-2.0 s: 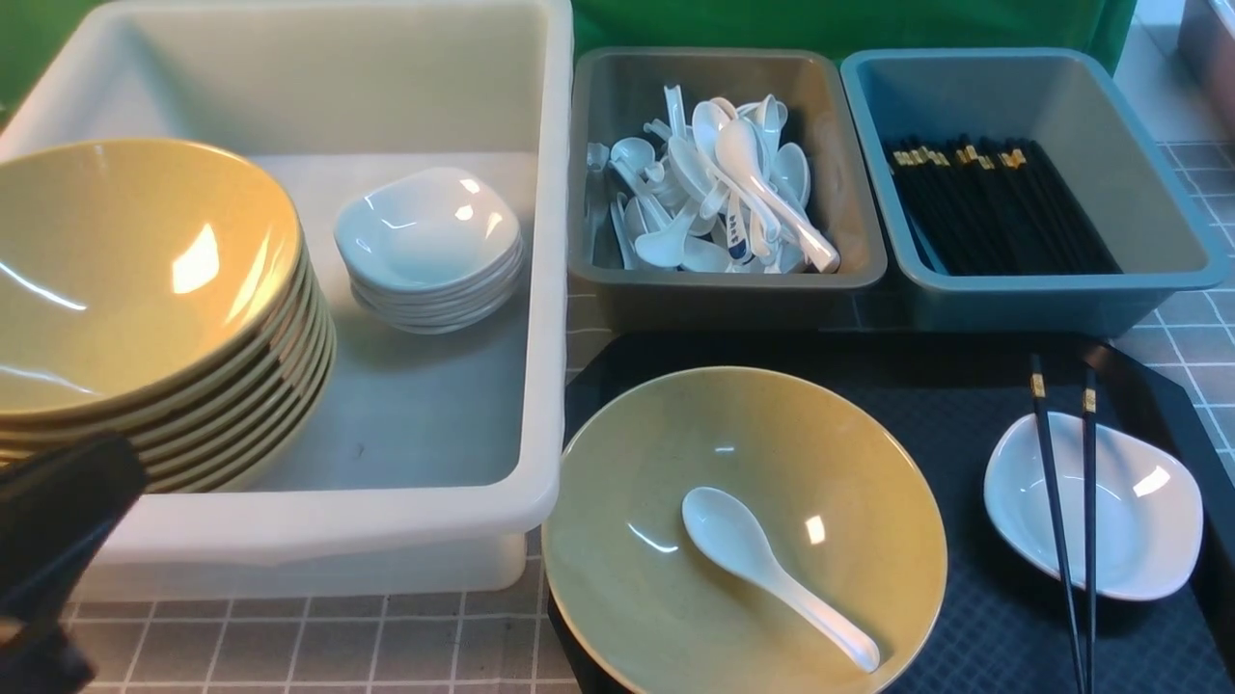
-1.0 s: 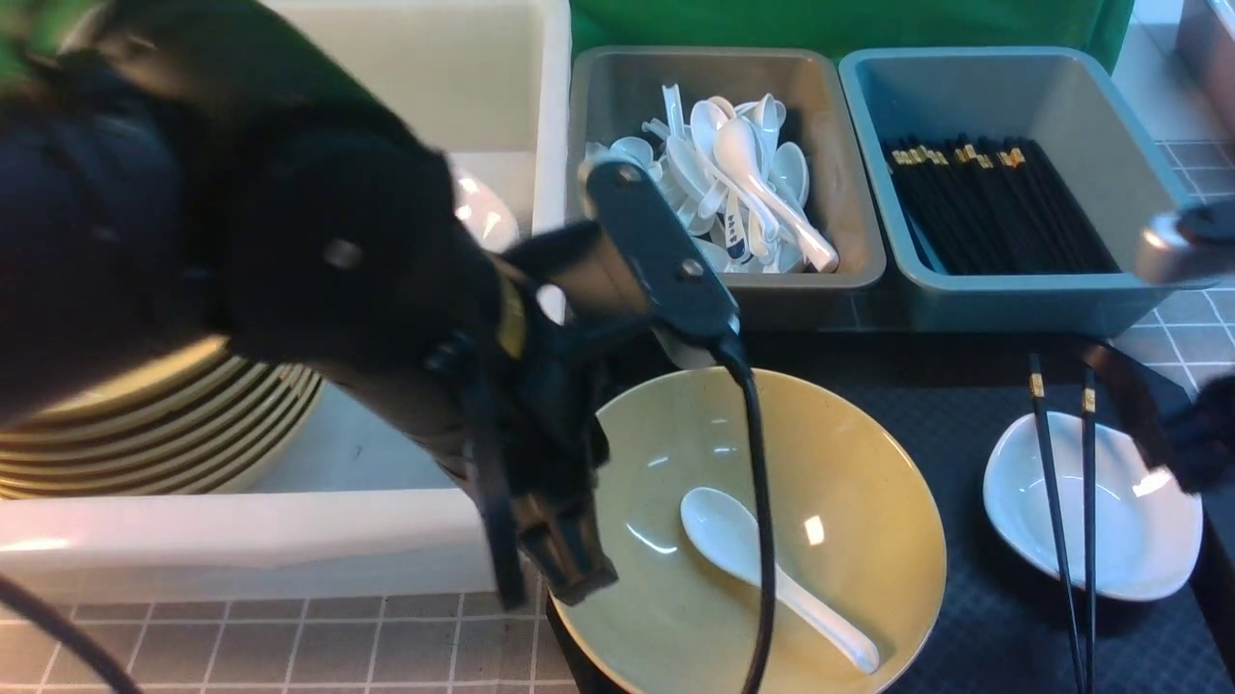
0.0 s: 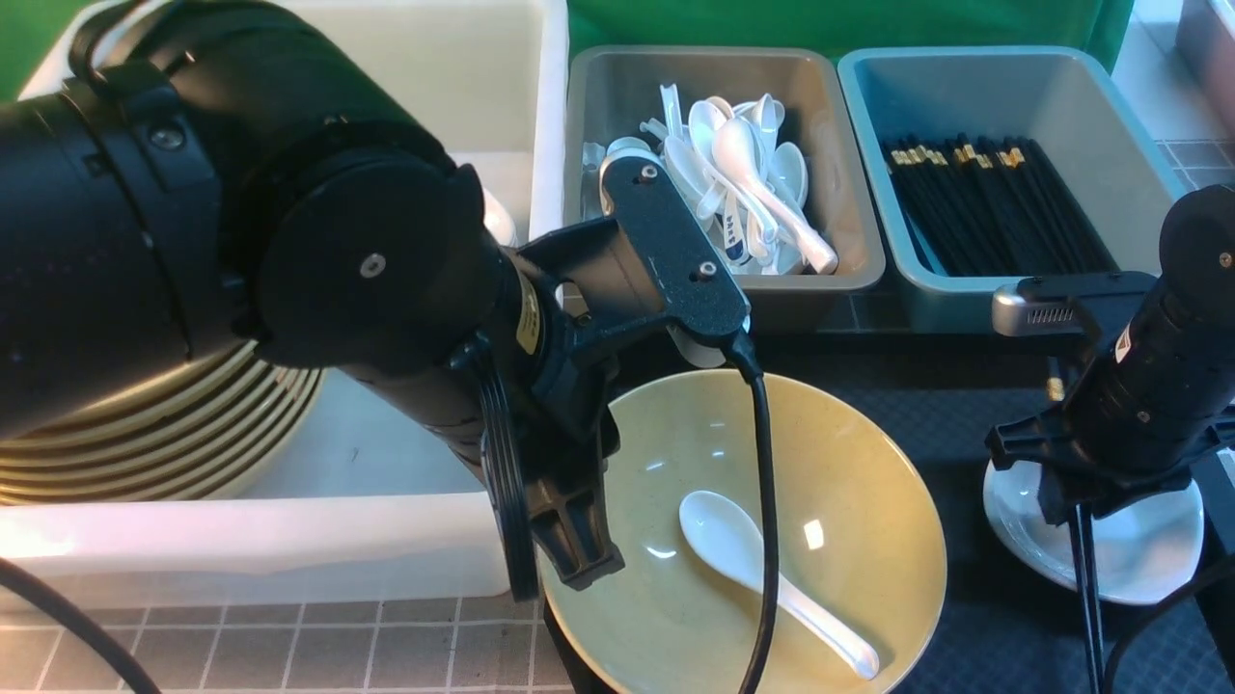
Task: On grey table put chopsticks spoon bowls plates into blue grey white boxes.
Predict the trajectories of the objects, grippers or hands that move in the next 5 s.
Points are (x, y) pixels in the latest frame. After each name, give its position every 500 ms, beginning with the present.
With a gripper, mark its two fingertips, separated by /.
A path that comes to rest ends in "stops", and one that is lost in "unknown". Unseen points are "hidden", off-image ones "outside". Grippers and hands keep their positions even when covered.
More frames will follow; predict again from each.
black chopstick with gold band: (1075, 528) (1106, 423) (1144, 159) (1035, 126) (1002, 197) (1001, 214) hidden (1001, 214) stops
black chopstick with gold band: (1086, 534) (1116, 427) (1151, 161) (1040, 128) (1014, 198) (1015, 214) hidden (1015, 214) stops
white soup spoon: (768, 571) (768, 571) (768, 571) (768, 571) (768, 571) (768, 571) (768, 571) (772, 569) (733, 199) (716, 100) (702, 172)
robot's left gripper: (579, 459)/(579, 459) (499, 443)/(499, 443) (637, 303)/(637, 303) (681, 221)/(681, 221) (482, 263)/(482, 263) (326, 477)/(326, 477) (346, 510)/(346, 510) (347, 508)/(347, 508) (409, 365)/(409, 365) (528, 360)/(528, 360) (606, 200)/(606, 200)
robot's right gripper: (1026, 457)/(1061, 456) (1049, 447)/(1067, 444) outside (986, 39)/(1002, 40) (980, 122)/(1034, 111) (764, 296)/(813, 256) (742, 564)/(783, 515) (756, 609)/(775, 580) (722, 215)/(732, 204) (708, 107)/(740, 97) (794, 99)/(861, 50)

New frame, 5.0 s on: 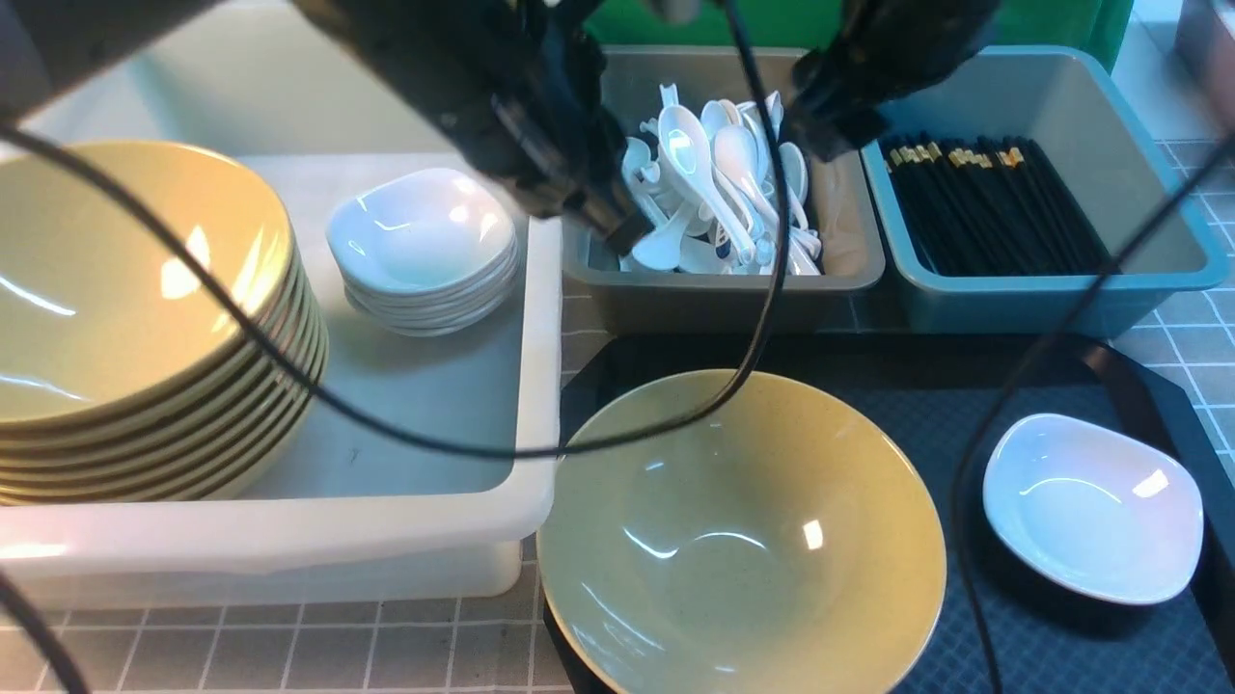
large yellow bowl: (745, 536) (752, 538) (760, 540) (714, 501) (295, 267) (104, 213) (86, 246) (100, 258) stops
robot's left gripper: (606, 200)/(606, 200) (635, 282)/(666, 323) (654, 381)/(688, 427) (699, 386)/(700, 388) (121, 24)/(124, 25) outside outside outside (809, 357)/(809, 358) (1013, 430)/(1053, 468) (1017, 443)/(1071, 481)
robot's right gripper: (794, 99)/(861, 50) (1021, 155)/(1065, 116) (1163, 394)/(1198, 364) (1099, 392)/(1125, 363) (796, 287)/(796, 286) (732, 320)/(732, 320) (712, 284)/(712, 284) (770, 269)/(771, 268) outside outside outside

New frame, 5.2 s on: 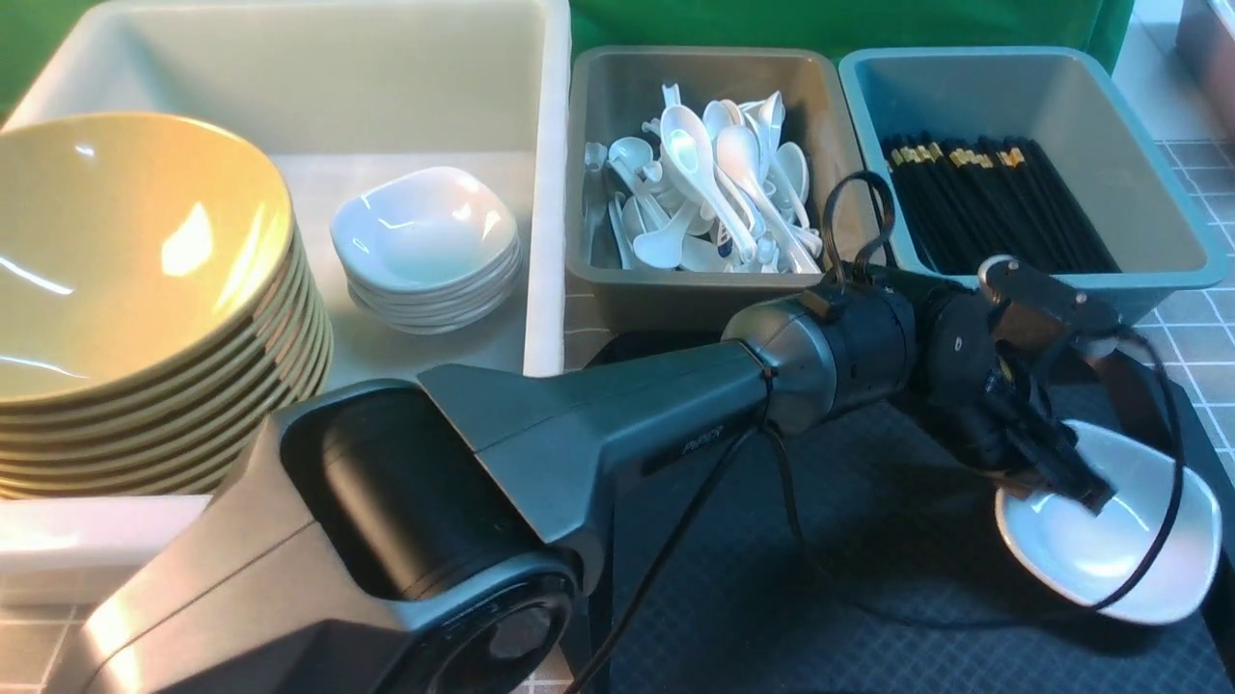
small white dish: (1108, 520) (1025, 204) (808, 202) (590, 199) (419, 203) (428, 229) stops
robot's left gripper: (1039, 461)/(1054, 471) (951, 83)/(954, 85) outside (368, 80)/(370, 81) (358, 153)/(397, 173) outside outside (1, 529)/(1, 529) outside stops
robot's right gripper: outside outside (779, 200)/(780, 198) (573, 159)/(575, 156) (569, 158)/(571, 155) (598, 141)/(600, 137) (819, 125)/(822, 121) (1079, 216)/(1082, 211) (1202, 334)/(1205, 328) (1194, 350)/(1197, 345) outside

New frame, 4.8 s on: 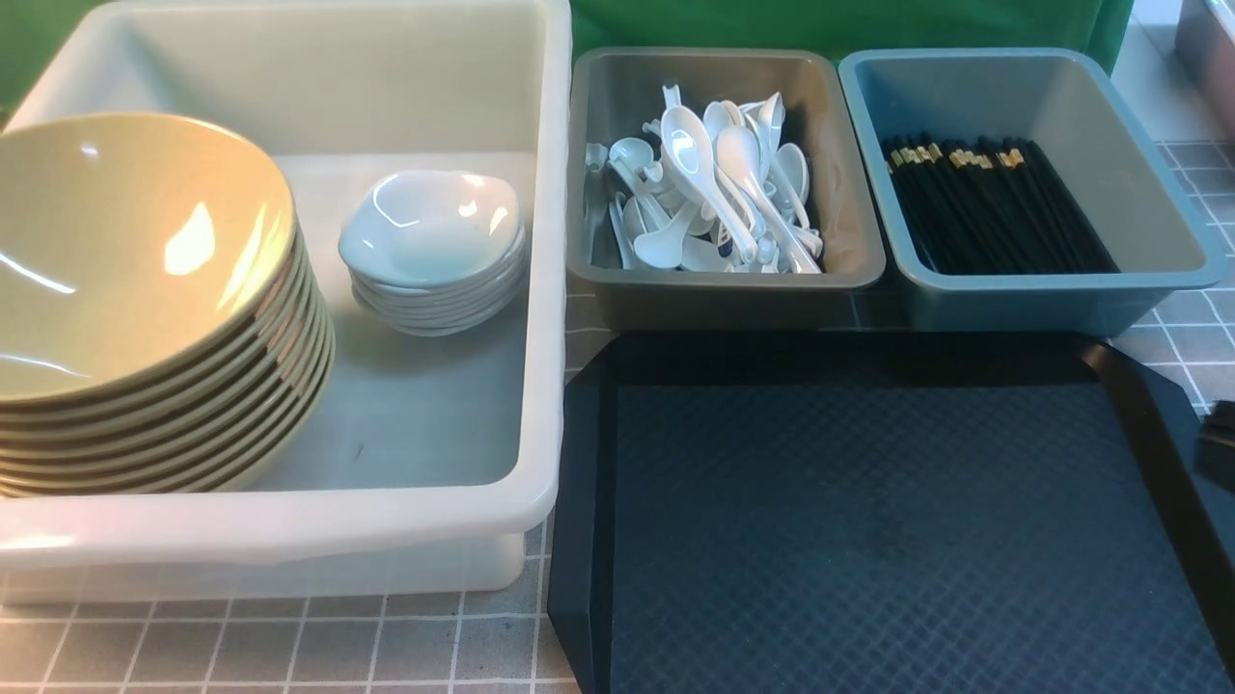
robot's left gripper: outside outside outside outside outside outside (57, 631)/(57, 631) stops

